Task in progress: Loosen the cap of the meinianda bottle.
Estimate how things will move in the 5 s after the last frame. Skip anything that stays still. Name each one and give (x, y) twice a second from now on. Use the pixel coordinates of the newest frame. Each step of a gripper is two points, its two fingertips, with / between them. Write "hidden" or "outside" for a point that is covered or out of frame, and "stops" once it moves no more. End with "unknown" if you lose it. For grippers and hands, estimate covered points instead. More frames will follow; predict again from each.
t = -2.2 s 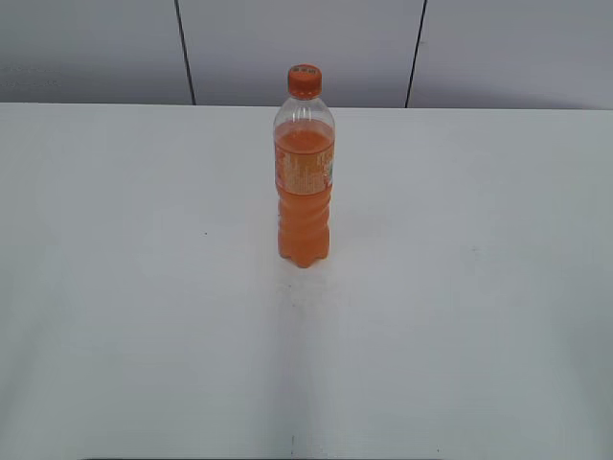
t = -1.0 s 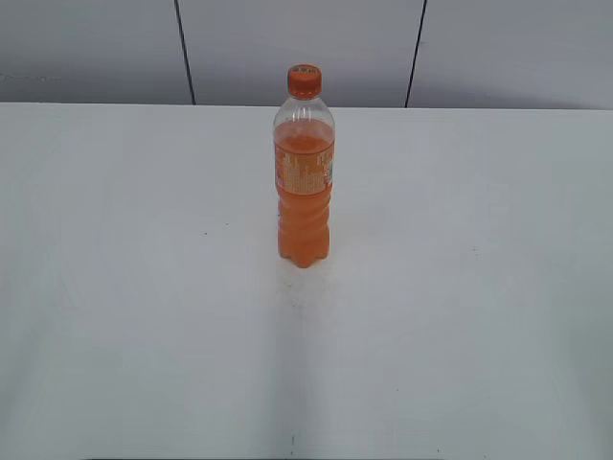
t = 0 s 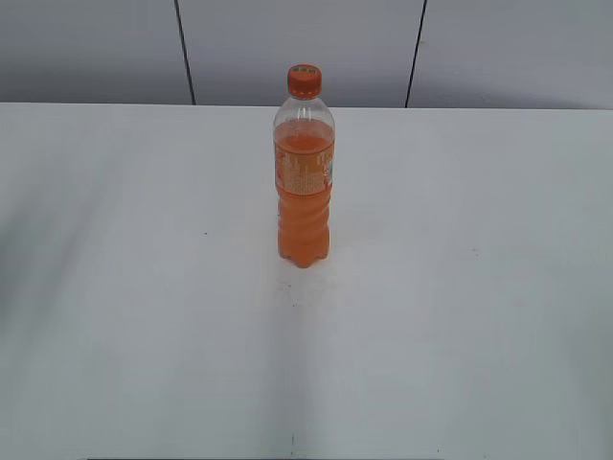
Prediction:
robot's left gripper: outside outside (92, 90)/(126, 106) (182, 152)/(189, 183) (231, 170)/(234, 206) (305, 201)/(305, 235) (331, 207)/(332, 238) (332, 202)/(334, 224) stops

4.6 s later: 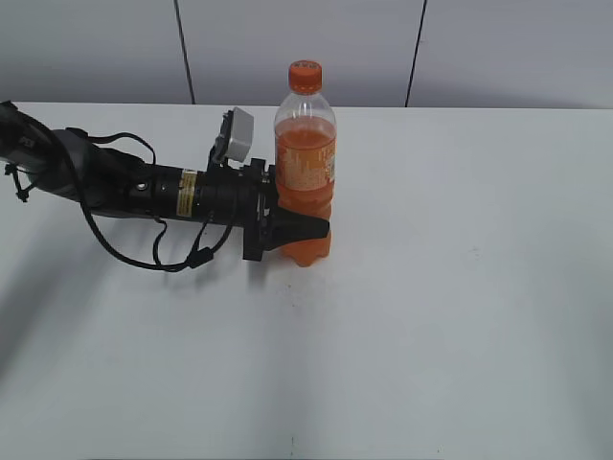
robot's right gripper: outside outside outside outside (342, 15)/(389, 34) (279, 41)/(329, 58) (278, 51)/(329, 63) (287, 71)/(328, 79) (288, 71)/(327, 79) (290, 84)/(328, 91) (298, 85)/(327, 90)

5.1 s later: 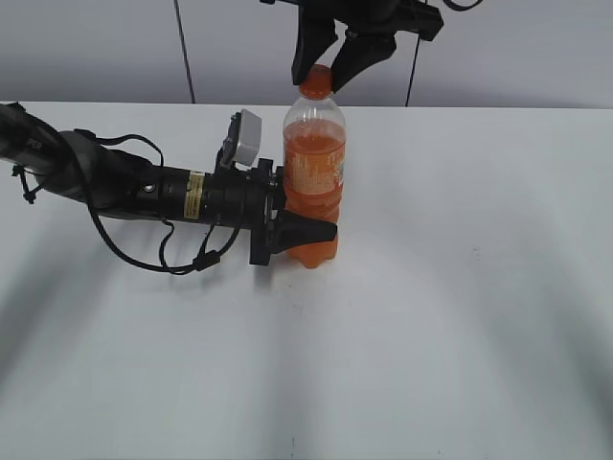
robot's right gripper: (298, 85)/(327, 90) (297, 88)/(323, 87) (301, 93)/(319, 82) (301, 96)/(313, 82) (307, 98)/(317, 82) (314, 104)/(316, 85) (317, 106)/(312, 85) (318, 106)/(310, 84) (318, 106)/(310, 83) (322, 114)/(313, 86) (320, 103)/(312, 69)

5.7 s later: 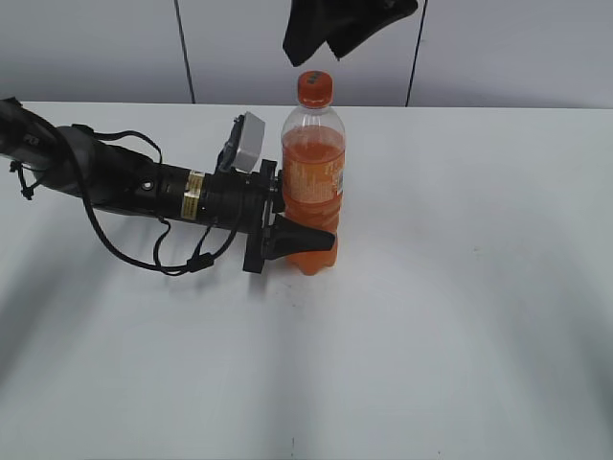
robot's right gripper: (295, 59)/(331, 55) (309, 62)/(352, 71) (290, 82)/(333, 91) (285, 90)/(327, 98) (287, 90)/(329, 97) (296, 91)/(326, 96) (297, 93)/(325, 95) (286, 103)/(304, 93) (289, 106)/(298, 90) (294, 109)/(291, 87) (297, 111)/(289, 88)

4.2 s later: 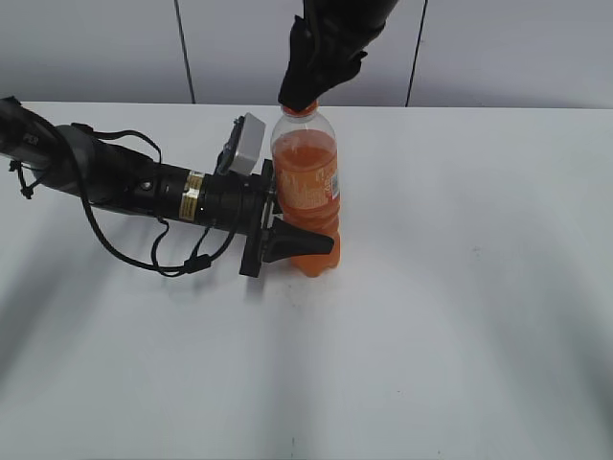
robot's right gripper: (291, 108)/(295, 89) (296, 110)/(290, 87) (298, 111)/(290, 88) (299, 111)/(292, 88) (300, 114)/(293, 86) (292, 98)/(292, 63) (271, 27)/(316, 27) (296, 44)/(346, 55) (287, 67)/(336, 76) (285, 72)/(334, 81) (290, 95)/(339, 103)

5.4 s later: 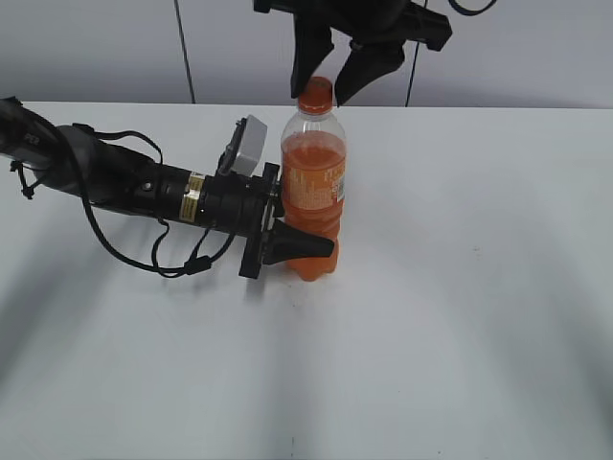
robot's right gripper: (297, 96)/(332, 102) (299, 98)/(328, 100) (302, 103)/(323, 94) (298, 107)/(309, 90) (301, 108)/(302, 88) (304, 108)/(299, 86) (303, 108)/(299, 85) (301, 112)/(296, 81) (285, 80)/(295, 45) (283, 58)/(330, 56) (293, 53)/(344, 58)

